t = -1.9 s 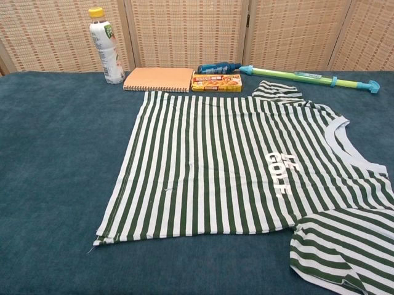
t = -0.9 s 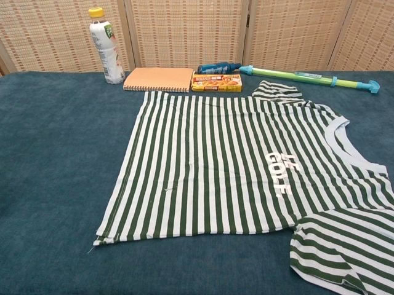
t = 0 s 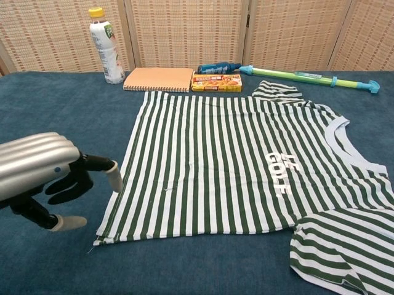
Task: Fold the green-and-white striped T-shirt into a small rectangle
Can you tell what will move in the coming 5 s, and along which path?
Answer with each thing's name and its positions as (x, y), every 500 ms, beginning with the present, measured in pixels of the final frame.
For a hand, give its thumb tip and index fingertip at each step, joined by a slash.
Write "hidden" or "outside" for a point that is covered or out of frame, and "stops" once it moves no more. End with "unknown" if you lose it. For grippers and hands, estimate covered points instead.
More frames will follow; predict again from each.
left robot hand: (85, 221)/(119, 190) (97, 236)/(129, 207) (113, 249)/(146, 220) (117, 240)/(148, 212) (119, 235)/(148, 209) (123, 229)/(148, 210) (129, 225)/(147, 218) (134, 222)/(142, 222) (139, 222)/(146, 222) (137, 221)/(143, 221) (136, 219)/(143, 220)

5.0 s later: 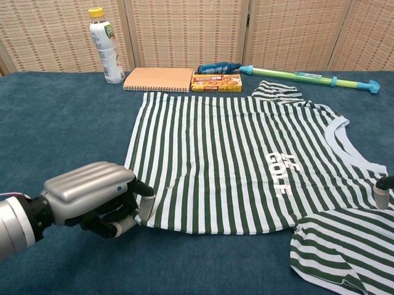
green-and-white striped T-shirt: (255, 175) (255, 175) (255, 175) (255, 177) (249, 181) (226, 191) (203, 208) (193, 220) (194, 229) (197, 228) (199, 219)
left robot hand: (136, 219)/(143, 220) (136, 219)/(143, 220) (135, 219)/(142, 219) (125, 213)/(131, 211) (95, 204)/(101, 201) (29, 202)/(36, 199) (3, 230)/(4, 226) outside outside (0, 255)/(0, 247) (32, 205)/(39, 202)
right robot hand: (393, 224)/(382, 208) (393, 219)/(375, 205) (381, 214)/(374, 208) (374, 213)/(367, 206) (370, 211)/(360, 205) (368, 214)/(355, 207) (377, 247)/(363, 239) (391, 287)/(388, 284) outside (393, 264)/(393, 254) (368, 216)/(358, 209)

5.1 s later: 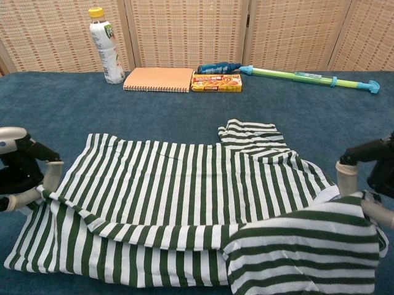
green-and-white striped T-shirt: (199, 217) (203, 205) (200, 197) (193, 191) (188, 184) stops
left robot hand: (41, 192)/(49, 191) (71, 163)/(78, 161) (78, 152)/(84, 150) (79, 146)/(84, 144) (84, 144)/(89, 141) (88, 142)/(92, 140) (91, 140)/(98, 130) (88, 141)/(105, 100) (78, 138)/(93, 94) (72, 140)/(87, 96) (67, 140)/(83, 95)
right robot hand: (362, 204)/(349, 197) (330, 171)/(323, 165) (314, 160)/(309, 155) (303, 154)/(298, 148) (297, 149)/(293, 144) (295, 150)/(291, 144) (292, 151)/(288, 145) (292, 148)/(289, 143) (295, 143)/(291, 138) (295, 142)/(292, 136) (298, 146)/(289, 131)

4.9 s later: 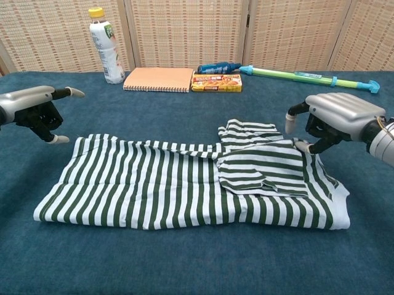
left robot hand: (68, 140)/(84, 95) (64, 138)/(80, 92) (63, 140)/(80, 93) (59, 143)/(76, 96) (57, 144)/(74, 98) (56, 144)/(73, 98) (52, 138)/(68, 91) (40, 139)/(57, 88) (31, 147)/(48, 96) (25, 151)/(43, 100) (18, 157)/(36, 106)
right robot hand: (295, 144)/(289, 133) (306, 155)/(289, 123) (317, 187)/(302, 164) (311, 199)/(298, 181) (302, 197)/(296, 186) (298, 186)/(295, 184) (299, 141)/(295, 136) (294, 104)/(292, 101) (280, 105)/(273, 98) (267, 110)/(257, 98) (252, 118)/(241, 107)

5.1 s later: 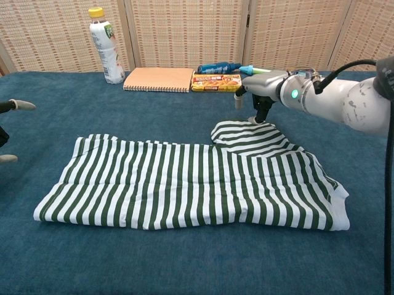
left robot hand: (17, 159)/(35, 108) (10, 162)/(28, 111) (11, 163)/(28, 112) (12, 164)/(29, 113) (12, 162)/(30, 111) (15, 162)/(33, 111) (16, 163)/(34, 112) (17, 165)/(35, 114) (16, 162)/(35, 111) (17, 159)/(38, 107) (20, 157)/(41, 106)
right robot hand: (249, 119)/(238, 109) (239, 128)/(230, 119) (239, 129)/(231, 121) (243, 126)/(239, 119) (245, 122)/(241, 114) (252, 129)/(248, 119) (263, 148)/(252, 131) (268, 167)/(239, 136) (287, 156)/(267, 142) (296, 149)/(287, 152) (300, 168)/(291, 173)

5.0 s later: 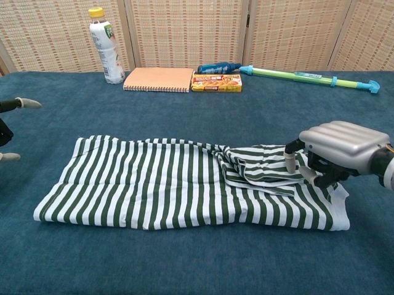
green-and-white striped T-shirt: (188, 184) (188, 184) (188, 184) (188, 184) (188, 184) (188, 184) (189, 184) (190, 184) (190, 184) (186, 183) (170, 184)
left robot hand: (20, 157)/(41, 106) (25, 154)/(50, 103) (36, 156)/(61, 129) (52, 169)/(79, 143) (56, 177)/(84, 154) (62, 179)/(97, 159) (72, 179)/(103, 159) (71, 173)/(91, 160) (76, 170)/(86, 163) (69, 167)/(80, 160) (42, 159)/(54, 152)
right robot hand: (300, 168)/(291, 173) (307, 143)/(296, 146) (349, 98)/(332, 101) (371, 103)/(354, 106) (380, 104)/(363, 106) (387, 103)/(369, 105) (392, 101)/(372, 103) (391, 101)/(372, 103) (392, 100)/(373, 102) (393, 96)/(374, 98) (389, 93)/(371, 96)

